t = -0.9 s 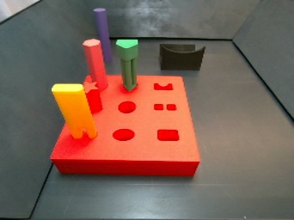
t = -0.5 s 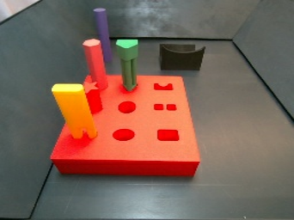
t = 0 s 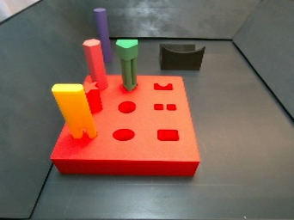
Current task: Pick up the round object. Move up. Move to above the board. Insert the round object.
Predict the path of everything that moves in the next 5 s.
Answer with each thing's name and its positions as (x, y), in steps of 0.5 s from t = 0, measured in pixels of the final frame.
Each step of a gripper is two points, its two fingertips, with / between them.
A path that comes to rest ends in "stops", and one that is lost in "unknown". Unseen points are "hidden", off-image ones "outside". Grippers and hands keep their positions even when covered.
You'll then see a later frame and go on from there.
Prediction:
purple cylinder: (103, 35) (103, 35) (103, 35) (103, 35) (101, 35) (102, 35) (102, 27) (101, 17) hidden hidden hidden
gripper: (139, 1)/(109, 1) (122, 4)/(92, 5) (112, 18)/(84, 19) (115, 22)/(87, 22) (107, 23)/(94, 23) (108, 22)/(96, 22) (109, 16)/(96, 16) outside outside outside outside

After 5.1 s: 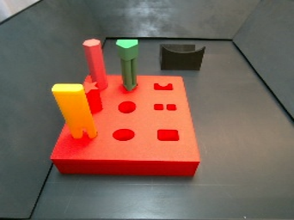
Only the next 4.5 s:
purple cylinder: hidden (110, 2) (121, 4) (135, 9) (127, 19) (126, 44) (120, 63) (117, 66) (120, 70) (126, 80)
gripper: outside outside outside outside outside (141, 21)/(115, 20) (133, 45)/(109, 44) (130, 50)/(106, 49) (135, 51)/(112, 50) (138, 64)/(116, 64)

